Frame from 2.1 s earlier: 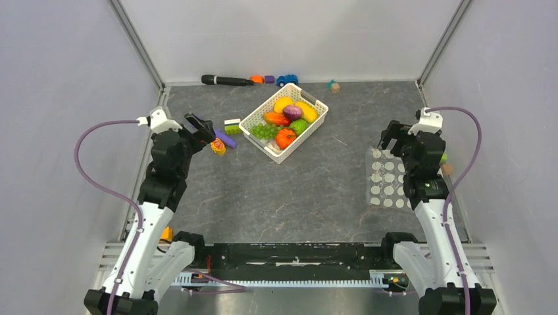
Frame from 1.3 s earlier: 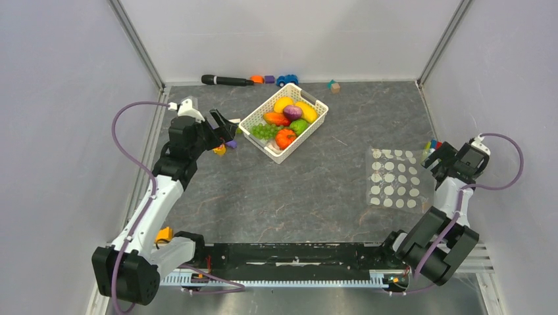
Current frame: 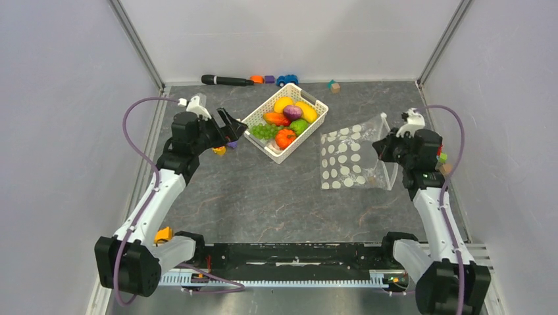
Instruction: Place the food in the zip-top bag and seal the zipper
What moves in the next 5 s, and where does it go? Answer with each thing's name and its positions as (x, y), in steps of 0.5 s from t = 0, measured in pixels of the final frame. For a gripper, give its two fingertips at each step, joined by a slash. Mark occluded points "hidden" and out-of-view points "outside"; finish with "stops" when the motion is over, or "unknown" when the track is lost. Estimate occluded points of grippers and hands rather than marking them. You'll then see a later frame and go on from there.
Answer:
clear polka-dot zip-top bag: (356, 157) (316, 170) (294, 177) (289, 177) (290, 181) (277, 188) (276, 187) (276, 172) (266, 170) (252, 170) (244, 168)
robot's left gripper: (228, 132)/(246, 126) (260, 133)/(276, 131) (286, 145)/(304, 142) (291, 144)/(300, 141) (286, 151)/(286, 151) (274, 156)/(274, 156) (263, 157)/(263, 157) (242, 158)/(260, 161) (239, 154)/(239, 154) (238, 157)/(238, 157) (229, 149)/(229, 149)
robot's right gripper: (374, 144)/(374, 144) (317, 154)/(317, 154) (297, 157)/(297, 157) (290, 156)/(290, 156) (279, 173)/(293, 149) (280, 161)/(297, 138) (303, 157)/(303, 157) (302, 150)/(302, 150) (293, 147)/(293, 147) (274, 158)/(286, 140) (295, 118)/(313, 108)

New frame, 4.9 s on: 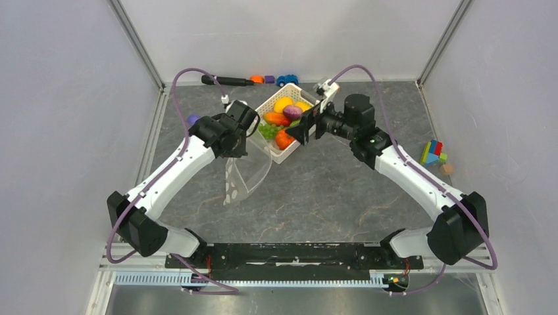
clear polka-dot zip-top bag: (247, 170) (236, 164) (235, 163) (237, 164) stops
purple onion: (293, 112) (293, 112) (293, 112) (293, 112) (290, 113) (269, 125) (252, 143) (253, 144) (245, 157) (238, 164) (236, 166)
robot's left gripper: (236, 153)/(236, 153) (222, 147)/(222, 147) (222, 147)/(222, 147) (227, 149)/(227, 149) (228, 149)/(228, 149) stops
robot's right gripper: (286, 130)/(302, 115) (291, 107)/(312, 102) (284, 108)/(304, 104) (283, 110)/(300, 107) (282, 110)/(297, 105) (264, 129)/(270, 115) (249, 154)/(250, 137) (248, 152)/(256, 134) (252, 154)/(265, 132) (245, 150)/(255, 127) (275, 103)/(293, 89)

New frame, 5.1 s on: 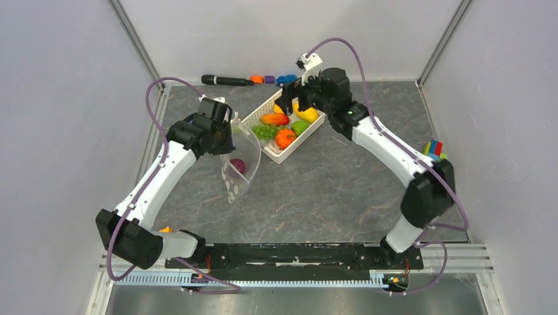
long yellow mango: (306, 111) (306, 111) hidden hidden hidden hidden (288, 97) (259, 125) (250, 137) (252, 146) (248, 161)
round green fruit: (299, 127) (299, 127) (299, 127) (302, 128) (309, 131) (310, 131) (310, 131) hidden (310, 131) stops
yellow lemon: (283, 105) (283, 105) (283, 105) (287, 105) (295, 107) stops
green grape bunch: (265, 131) (265, 131) (265, 131) (269, 131) (276, 132) (276, 132) (276, 132) hidden hidden (276, 132) (276, 132)
robot's right gripper: (276, 101)/(296, 89) (290, 109)/(309, 98) (295, 114)/(309, 103) (301, 111)/(312, 103) (309, 114)/(320, 106) (304, 95)/(318, 89) (281, 96)/(294, 87) (251, 127)/(259, 115) (247, 136)/(253, 125) (250, 140)/(258, 132) (247, 145)/(261, 136)

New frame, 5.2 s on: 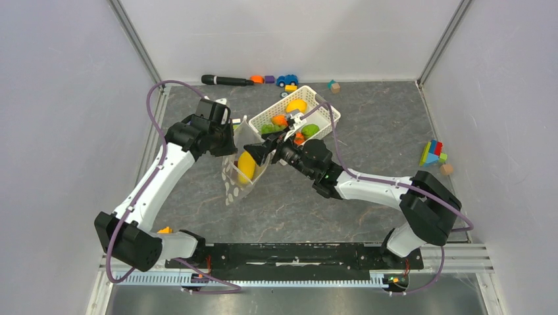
small orange pumpkin: (293, 140) (293, 140) (293, 140) (293, 140) (293, 140) (293, 140) (293, 140) (292, 140) (292, 136) (287, 126) (270, 122)
robot's right gripper: (245, 145)/(261, 135) (236, 133)/(254, 116) (270, 111)/(288, 102) (284, 120)/(306, 115) (280, 131)/(301, 123) (280, 139)/(300, 131) (282, 140)/(301, 131) (283, 141)/(300, 133) (282, 131)/(300, 123) (276, 123)/(294, 115) (263, 127)/(276, 112)

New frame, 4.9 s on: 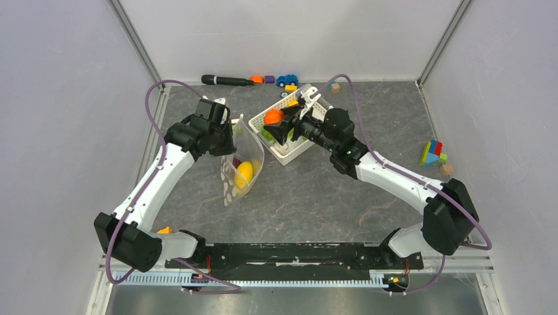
small orange pumpkin: (274, 118) (251, 140) (251, 144) (248, 157) (241, 181) stops
robot's right gripper: (265, 125)/(280, 110) (247, 149)/(253, 130) (242, 157)/(249, 140) (245, 152)/(257, 137) (245, 154)/(259, 136) (248, 147)/(262, 125) (268, 111)/(288, 96) (286, 115)/(307, 106) (298, 126)/(319, 118) (300, 135)/(319, 126) (302, 133)/(315, 128)

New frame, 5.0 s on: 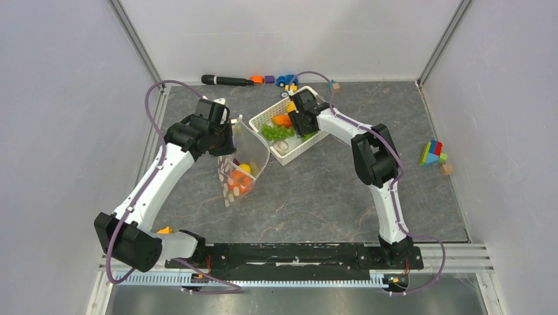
round green fruit: (309, 131) (310, 128) (301, 119) (270, 127) (260, 146) (254, 162) (252, 170) stops
robot's right gripper: (303, 133)/(315, 128) (302, 128)/(317, 122) (289, 119)/(302, 112) (260, 133)/(268, 119) (241, 145)/(248, 130) (238, 149)/(248, 131) (238, 152)/(249, 129) (244, 138)/(258, 116) (279, 115)/(300, 104) (283, 128)/(302, 117) (278, 135)/(296, 125)

